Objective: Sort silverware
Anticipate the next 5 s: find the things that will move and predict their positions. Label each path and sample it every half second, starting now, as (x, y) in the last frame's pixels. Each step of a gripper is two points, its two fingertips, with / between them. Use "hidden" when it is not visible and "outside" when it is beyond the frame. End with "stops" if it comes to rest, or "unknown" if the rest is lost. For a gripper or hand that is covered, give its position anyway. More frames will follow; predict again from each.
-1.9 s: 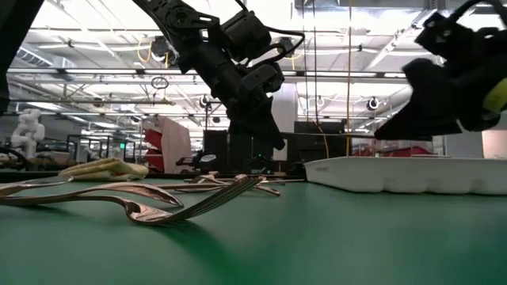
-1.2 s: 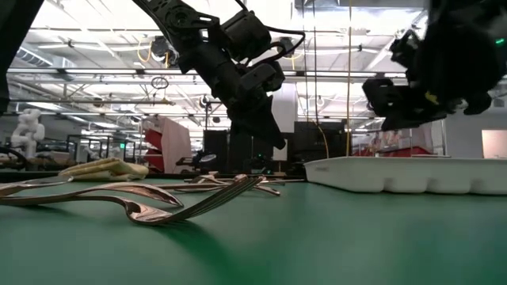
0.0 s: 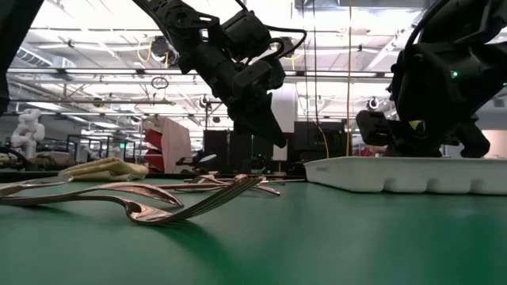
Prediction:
copper utensil: (236, 180) (236, 180) (236, 180) (236, 180) (236, 180) (236, 180) (236, 180) (236, 179) (235, 178) (233, 170) (249, 138)
robot's left gripper: (285, 145)/(285, 144) (292, 139)/(292, 138) (291, 129)/(292, 128) (241, 111)/(241, 111) (233, 137)/(232, 136) (247, 156)/(246, 158) (247, 171)/(245, 172) (246, 183)/(245, 185) (242, 188)/(241, 189) (241, 181)/(241, 181) (261, 139)/(261, 139)
robot's right gripper: (388, 165)/(388, 165) (392, 168)/(393, 168) (374, 155)/(390, 156) (352, 85)/(366, 86) (365, 57)/(377, 62) (367, 60)/(379, 65) (369, 63)/(381, 68) (369, 62)/(381, 68) (368, 61)/(380, 67) (367, 61)/(379, 68) (368, 49)/(380, 59)

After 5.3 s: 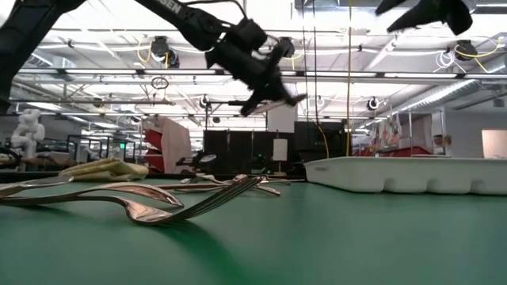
copper utensil: (275, 105) (329, 89) (365, 102) (368, 127) (366, 142) (369, 152) hidden hidden hidden hidden hidden
robot's left gripper: (300, 99)/(300, 99) (349, 67)/(349, 67) (373, 103)/(373, 103) (368, 120)/(368, 119) (362, 131)/(363, 130) (375, 155)/(376, 154) (375, 162)/(379, 158) (371, 165)/(384, 150) (338, 83)/(349, 70) (243, 113)/(247, 108) (214, 112)/(215, 105)
robot's right gripper: (377, 11)/(387, 26) outside outside outside outside outside outside outside outside outside outside

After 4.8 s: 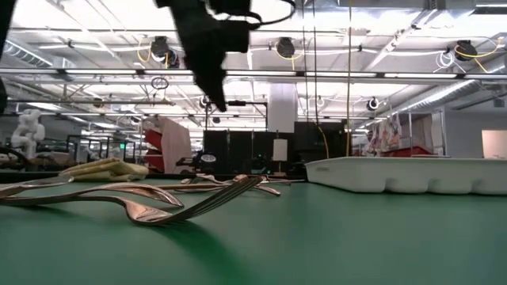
robot's left gripper: (222, 111)/(221, 104) (218, 124)/(219, 120) (212, 142)/(213, 144) (215, 160)/(215, 164) (208, 179)/(208, 185) (206, 192)/(206, 195) (209, 193)/(209, 193) (217, 176)/(217, 176) (219, 163)/(221, 163) (193, 177)/(194, 181) (205, 181)/(207, 183)

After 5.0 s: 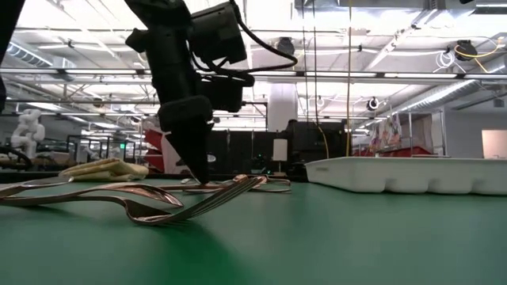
copper fork: (238, 185) (238, 185) (242, 185) (243, 185) (243, 185) (243, 185) (243, 185) (250, 185) stops
robot's left gripper: (205, 181)/(207, 183) (204, 208)/(204, 211) (206, 208)/(206, 208) (208, 184)/(209, 184) (215, 174)/(217, 174) (193, 177)/(195, 178) (203, 186)/(205, 187) (198, 208)/(198, 210) (205, 194)/(205, 194) (209, 183)/(209, 183) (202, 179)/(204, 180)

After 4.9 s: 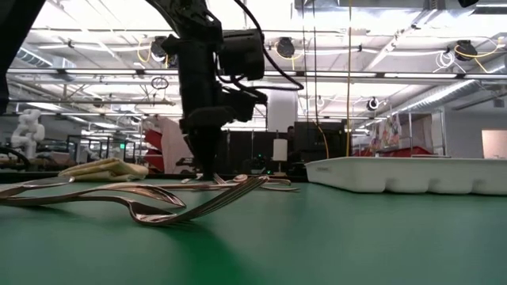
robot's left gripper: (207, 179)/(208, 179) (206, 179)/(207, 179) (224, 179)/(228, 180) (240, 172)/(243, 170) (245, 170)/(250, 168) (247, 168)/(254, 157) (235, 168)/(241, 168) (234, 171)/(241, 173) (224, 199)/(229, 203) (224, 200)/(225, 202) (235, 181)/(235, 181)

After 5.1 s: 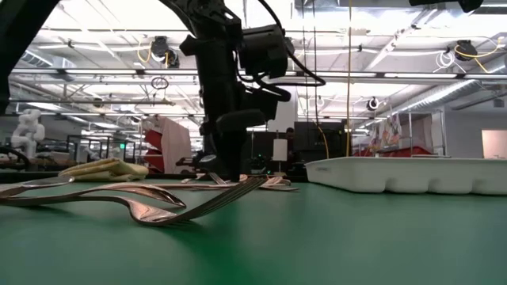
copper knife: (208, 187) (208, 187) (208, 187) (208, 187) (208, 187) (207, 184) (227, 163) (279, 121) (349, 105) (379, 129) (376, 148)
robot's left gripper: (235, 181)/(235, 181) (232, 165)/(233, 165) (230, 178)/(235, 178) (233, 188)/(240, 192) (225, 212)/(226, 215) (229, 199)/(230, 199) (228, 177)/(228, 177) (310, 105)/(310, 105) (343, 96)/(343, 96) (381, 124)/(381, 123) (372, 146)/(372, 146)
robot's right gripper: outside outside outside/(414, 7) outside/(414, 8) outside/(414, 9) outside/(414, 8) outside/(414, 9) outside/(413, 7) stops

